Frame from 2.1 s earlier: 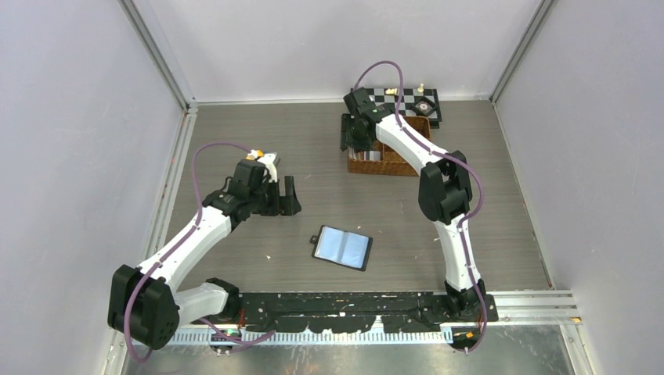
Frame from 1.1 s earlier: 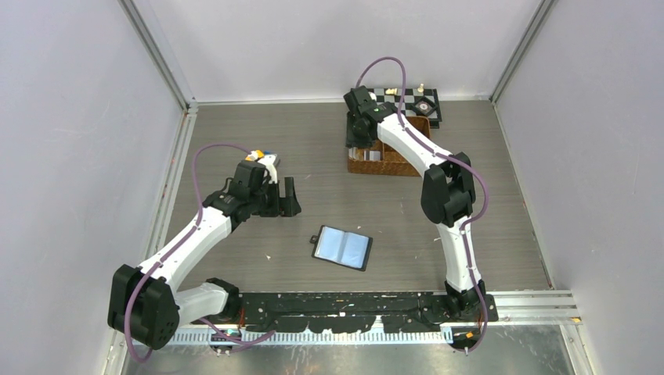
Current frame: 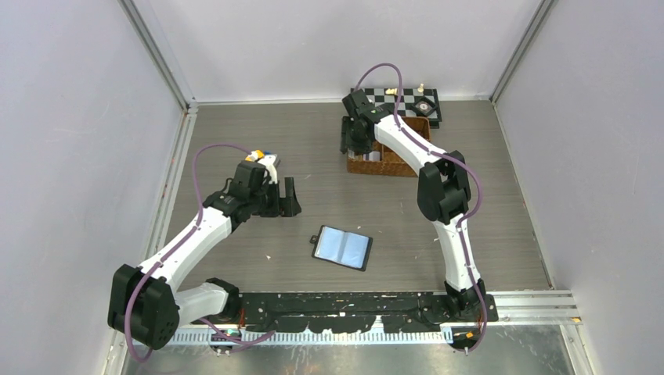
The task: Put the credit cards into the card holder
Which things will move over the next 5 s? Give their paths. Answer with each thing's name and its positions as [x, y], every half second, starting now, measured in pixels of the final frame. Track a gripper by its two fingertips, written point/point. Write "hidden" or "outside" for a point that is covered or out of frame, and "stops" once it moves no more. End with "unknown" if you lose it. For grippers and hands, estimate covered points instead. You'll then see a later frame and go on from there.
orange credit card with black stripe: [358, 153] [356, 154] [356, 153] [358, 151] [365, 148] [360, 190] [353, 220] [352, 226] [349, 221] [346, 209] [345, 205]
robot's left gripper: [275, 208]/[300, 208] [275, 209]/[300, 209] [275, 209]/[300, 209] [275, 209]/[300, 209] [278, 210]/[301, 210] [306, 204]/[324, 209] [336, 224]/[344, 235] [344, 235]/[344, 236] [342, 230]/[342, 230] [342, 217]/[342, 217] [341, 215]/[342, 215]
robot's right gripper: [343, 153]/[356, 154] [345, 153]/[354, 154] [347, 150]/[352, 151] [352, 146]/[354, 146] [366, 139]/[366, 139] [371, 169]/[371, 169] [358, 211]/[358, 211] [357, 219]/[357, 219] [347, 210]/[356, 208] [345, 197]/[348, 199] [346, 202]/[347, 203]

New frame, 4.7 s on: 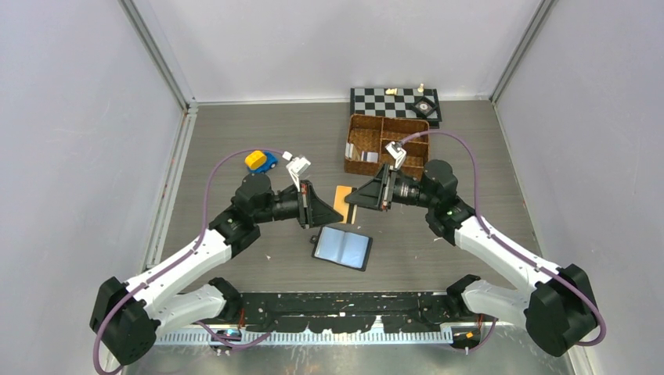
orange credit card with black stripe: [345, 204] [346, 210] [348, 234] [350, 249] [350, 252] [349, 252] [349, 253] [348, 252] [347, 247] stops
robot's left gripper: [342, 215]/[342, 215] [340, 215]/[342, 217] [310, 235]/[329, 237] [306, 243]/[322, 245] [308, 245]/[316, 246] stops
robot's right gripper: [345, 199]/[347, 200] [347, 205]/[347, 205] [349, 235]/[349, 235] [352, 249]/[352, 249] [350, 249]/[350, 249] [350, 248]/[350, 248] [350, 249]/[350, 249] [351, 248]/[351, 248] [351, 245]/[351, 245] stops

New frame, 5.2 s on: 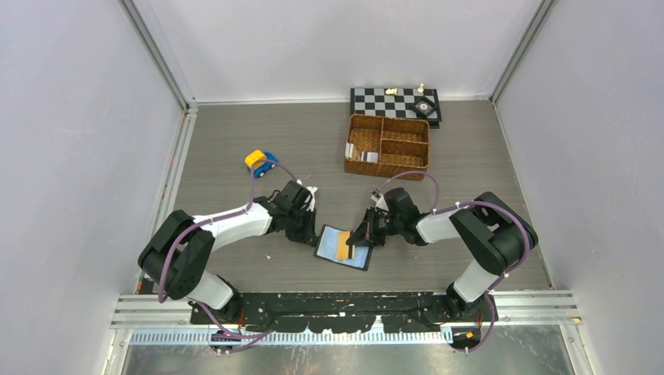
robot's right gripper: [348, 242]/[348, 242] [348, 242]/[348, 242] [346, 242]/[347, 243] [345, 238]/[349, 241] [347, 235]/[356, 240] [344, 236]/[354, 241] [342, 235]/[355, 240] [353, 238]/[370, 242] [353, 239]/[368, 243] [349, 243]/[364, 247] [346, 245]/[361, 249]

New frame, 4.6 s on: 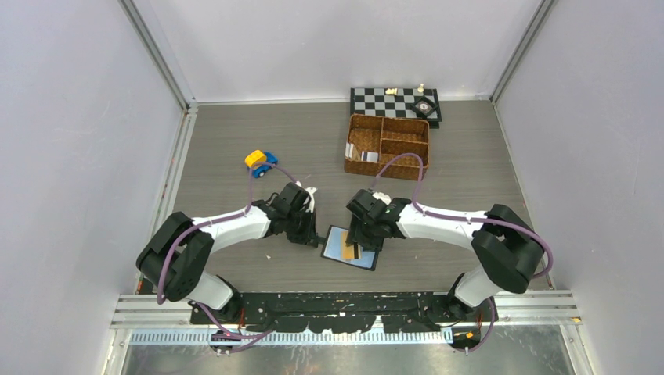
orange credit card with black stripe: [351, 246] [349, 246] [342, 244] [341, 244] [340, 242] [339, 242] [340, 242] [340, 242] [333, 244] stops
robot's left gripper: [315, 244]/[317, 244] [315, 244]/[317, 245] [316, 245]/[317, 246] [317, 247]/[318, 247] [317, 247]/[318, 247] [317, 247]/[318, 247] [316, 247]/[317, 247] [312, 245]/[313, 245] [307, 247]/[308, 247] [298, 246]/[306, 247] [307, 245]/[316, 246]
robot's right gripper: [348, 244]/[363, 248] [345, 244]/[359, 248] [338, 242]/[352, 245] [335, 241]/[350, 242] [345, 239]/[366, 241] [358, 242]/[383, 244] [365, 246]/[390, 246] [372, 244]/[398, 243] [384, 238]/[410, 238] [368, 203]/[390, 208] [329, 233]/[346, 237]

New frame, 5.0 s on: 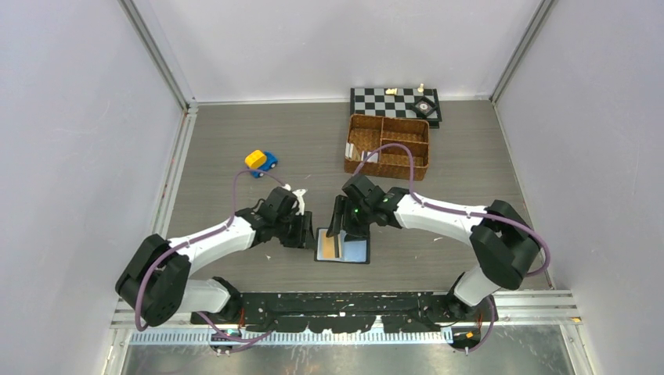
robot's left gripper: [307, 246]/[316, 246] [307, 250]/[314, 250] [312, 250]/[315, 250] [313, 250]/[315, 250] [313, 250]/[315, 250] [313, 251]/[315, 251] [312, 250]/[316, 250] [286, 239]/[308, 238] [269, 210]/[293, 208] [262, 211]/[288, 210] [262, 210]/[288, 210]
robot's right gripper: [329, 234]/[345, 238] [328, 242]/[343, 246] [328, 244]/[340, 247] [334, 242]/[347, 245] [333, 245]/[347, 248] [330, 245]/[343, 247] [330, 241]/[348, 243] [362, 181]/[387, 178] [347, 150]/[370, 149] [341, 152]/[363, 154] [332, 154]/[354, 156]

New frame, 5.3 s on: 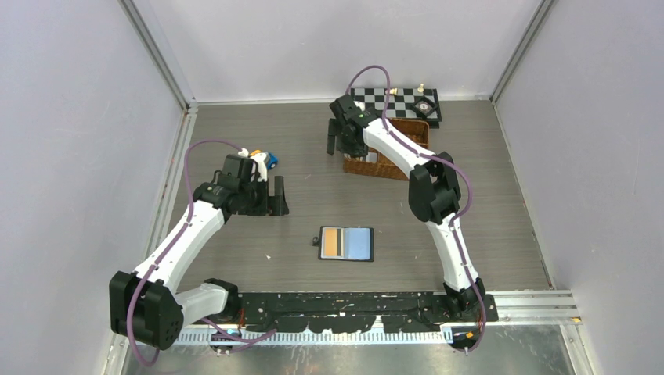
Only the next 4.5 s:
orange credit card with black stripe: [353, 155] [352, 155] [352, 155] [351, 155] [352, 153] [355, 150] [357, 195] [339, 229] [337, 237] [337, 239]
robot's left gripper: [262, 210]/[288, 210] [262, 210]/[288, 210] [262, 210]/[288, 211] [263, 211]/[289, 211] [264, 212]/[289, 212] [269, 211]/[292, 211] [299, 206]/[314, 213] [326, 224]/[328, 232] [331, 229]/[331, 234] [335, 236]/[335, 236]
robot's right gripper: [332, 154]/[354, 156] [333, 154]/[353, 155] [334, 153]/[352, 154] [338, 150]/[349, 151] [346, 149]/[349, 149] [355, 139]/[355, 139] [359, 193]/[360, 193] [342, 224]/[342, 224] [341, 232]/[341, 232] [341, 232]/[345, 228]

